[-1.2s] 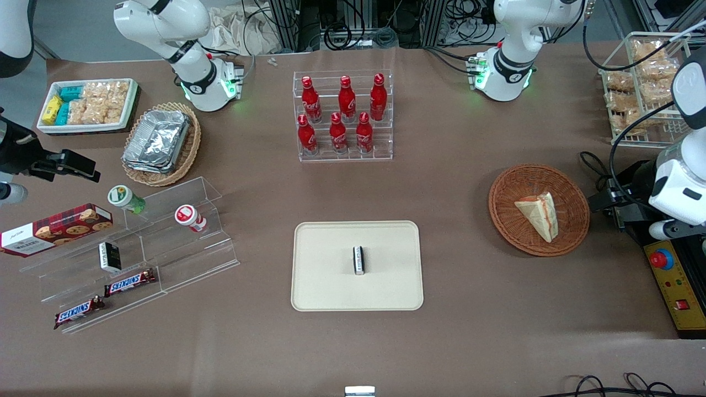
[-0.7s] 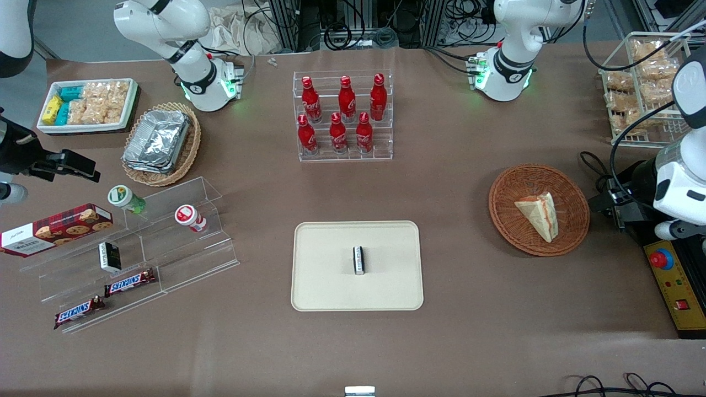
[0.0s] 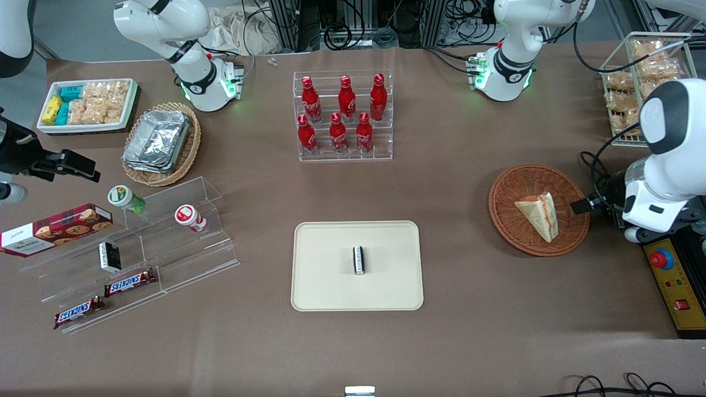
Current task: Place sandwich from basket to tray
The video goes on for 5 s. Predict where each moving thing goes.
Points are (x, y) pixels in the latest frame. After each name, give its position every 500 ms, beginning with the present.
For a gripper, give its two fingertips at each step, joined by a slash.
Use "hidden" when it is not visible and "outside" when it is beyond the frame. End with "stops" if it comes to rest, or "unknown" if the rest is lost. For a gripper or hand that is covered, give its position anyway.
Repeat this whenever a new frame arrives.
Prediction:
triangular sandwich: (539, 214) (539, 214) (539, 214) (539, 214) (539, 214) (539, 214) (539, 214) (541, 209) (543, 200) (520, 200) (457, 227)
gripper: (575, 209)/(609, 194) (558, 208)/(584, 191) (549, 215)/(574, 197) (542, 218)/(564, 199) (539, 219)/(559, 200) (535, 216)/(555, 197) (533, 216)/(551, 198) (534, 213)/(542, 205) (543, 193)/(548, 188) (514, 191)/(522, 188) (450, 219)/(457, 218)

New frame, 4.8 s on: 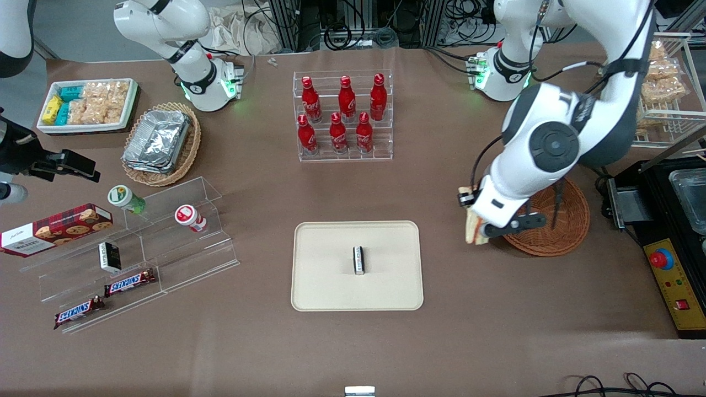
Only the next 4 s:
triangular sandwich: (475, 216) (425, 245) (410, 260) (407, 269) (401, 271) stops
gripper: (471, 207)/(479, 205) (420, 238)/(427, 237) (409, 251)/(416, 250) (408, 262)/(414, 261) (397, 264)/(404, 263) (394, 266)/(404, 265) (387, 272)/(416, 267) (426, 258)/(462, 249) (486, 234)/(522, 227)

